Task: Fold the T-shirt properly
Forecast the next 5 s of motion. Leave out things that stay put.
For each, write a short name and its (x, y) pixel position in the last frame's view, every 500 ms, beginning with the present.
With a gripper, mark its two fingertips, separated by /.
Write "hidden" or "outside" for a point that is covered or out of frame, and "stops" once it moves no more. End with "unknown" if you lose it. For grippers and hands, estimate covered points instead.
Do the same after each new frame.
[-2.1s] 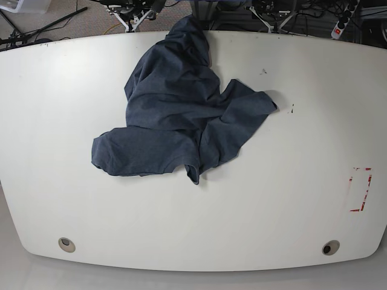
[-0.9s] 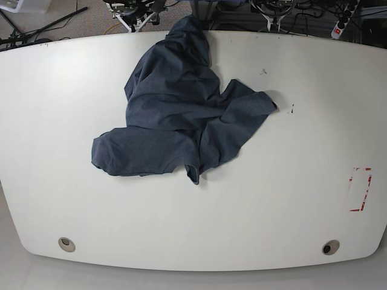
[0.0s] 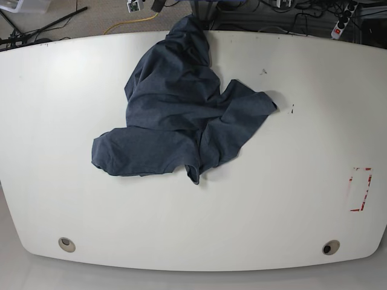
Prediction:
robot's left gripper: outside outside (315, 1)/outside (335, 18)/(315, 18) (335, 30)/(311, 30) (337, 38)/(311, 38) (337, 38)/(311, 39) (338, 46)/(312, 47) (338, 46)/(312, 47) (338, 46)/(312, 47) (338, 49)/(312, 50)
robot's right gripper: outside outside (135, 4)/(121, 6) (127, 29)/(112, 31) (126, 68)/(110, 70) (131, 101)/(110, 107) (140, 143)/(120, 155) (152, 171)/(136, 186) (156, 169)/(141, 181) (156, 169)/(141, 179) (159, 156)/(145, 167)

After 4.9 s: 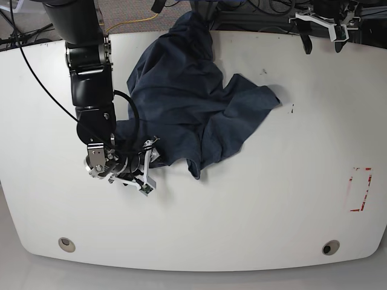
dark blue T-shirt: (184, 109) (184, 108) (187, 106) (188, 106) (184, 117) (172, 146) (156, 190) (159, 210) stops
robot's left gripper: (338, 49)/(312, 50) (338, 51)/(312, 52) (338, 53)/(312, 55) (338, 54)/(312, 55) (339, 59)/(313, 61) (336, 71)/(310, 73) (315, 93)/(287, 90) (283, 129)/(255, 124) (243, 137)/(213, 124) (205, 129)/(180, 111) (199, 132)/(175, 116)
robot's right gripper: (159, 157)/(144, 168) (160, 158)/(146, 170) (164, 153)/(151, 164) (159, 159)/(158, 159) (151, 203)/(151, 204) (135, 284)/(134, 285) outside outside outside outside outside

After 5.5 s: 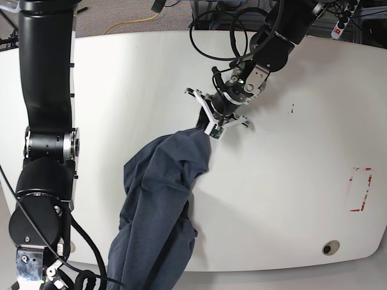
dark blue T-shirt: (160, 211) (170, 204) (194, 208) (233, 242) (213, 215) (228, 167) (256, 121) stops
robot's left gripper: (200, 131)/(200, 131) (264, 158)/(264, 158) (332, 189)/(331, 189) outside outside outside outside outside outside (385, 95)/(385, 95) (385, 95)/(385, 95)
robot's right gripper: outside outside outside outside outside (59, 220)/(59, 220) (62, 152)/(61, 152) (72, 121)/(72, 121) (113, 138)/(90, 146) (139, 158)/(118, 167) (160, 167)/(141, 174)

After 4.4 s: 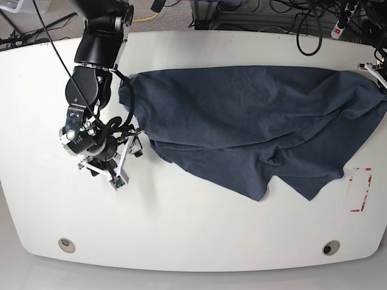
dark blue T-shirt: (256, 120) (256, 120) (256, 120) (256, 120) (256, 120) (256, 120) (242, 132) (208, 164) (196, 211) (212, 251) (201, 228)
robot's left gripper: (386, 95)/(385, 95) (385, 95)/(385, 95) (385, 95)/(385, 95) (386, 96)/(385, 96) (386, 96)/(385, 96) (386, 96)/(385, 96) (385, 110)/(384, 110) (361, 164)/(361, 164) (356, 220)/(355, 219) outside (378, 242)/(377, 242)
robot's right gripper: (138, 154)/(117, 164) (153, 166)/(134, 174) (188, 163)/(170, 172) (197, 166)/(180, 173) (206, 161)/(189, 168) (201, 156)/(193, 160) (185, 159)/(184, 160) (131, 208)/(129, 209) (92, 280)/(90, 281) outside (63, 283)/(62, 284)

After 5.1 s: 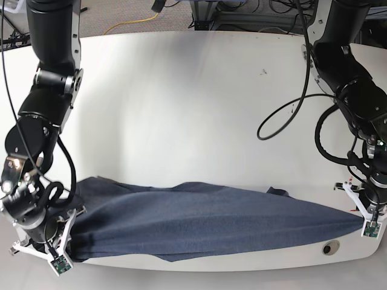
dark blue T-shirt: (197, 221) (196, 177) (202, 156) (205, 137) (206, 128) (207, 112) stops
robot's left gripper: (373, 231)/(372, 231) (349, 173)/(348, 172) (345, 115)/(344, 115) (348, 86)/(348, 85) (354, 74)/(354, 74) (350, 50)/(349, 49) (357, 67)/(343, 60) (371, 95)/(350, 86) (380, 120)/(358, 114) stops
robot's right gripper: (64, 264)/(62, 265) (75, 180)/(74, 181) (94, 122)/(93, 122) (98, 89)/(96, 90) (93, 79)/(91, 79) (94, 63)/(93, 63) (110, 66)/(86, 70) (105, 93)/(81, 95) (89, 137)/(67, 138) (98, 157)/(79, 154) (115, 154)/(97, 151)

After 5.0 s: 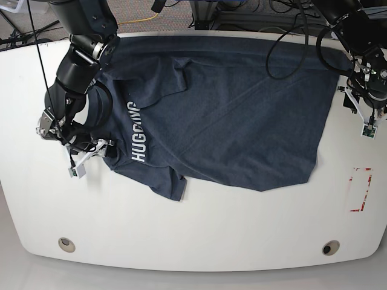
dark blue T-shirt: (207, 111) (207, 111) (206, 111) (206, 111) (206, 111) (207, 120) (211, 142) (216, 165) (222, 233) (221, 248) (215, 222)
robot's left gripper: (379, 120)/(357, 114) (374, 132)/(352, 126) (363, 149)/(341, 145) (332, 153)/(306, 150) (311, 162)/(286, 160) (297, 160)/(297, 160) (313, 161)/(313, 161) (331, 191)/(330, 191) (364, 253)/(363, 252) (385, 275)/(384, 275) (358, 217)/(357, 217)
robot's right gripper: (115, 154)/(97, 151) (107, 149)/(106, 149) (102, 148)/(102, 148) (103, 148)/(103, 148) (103, 148)/(103, 148) (103, 148)/(103, 148) (91, 152)/(91, 152) (84, 198)/(83, 198) (62, 283)/(61, 283) outside (50, 224)/(49, 224)

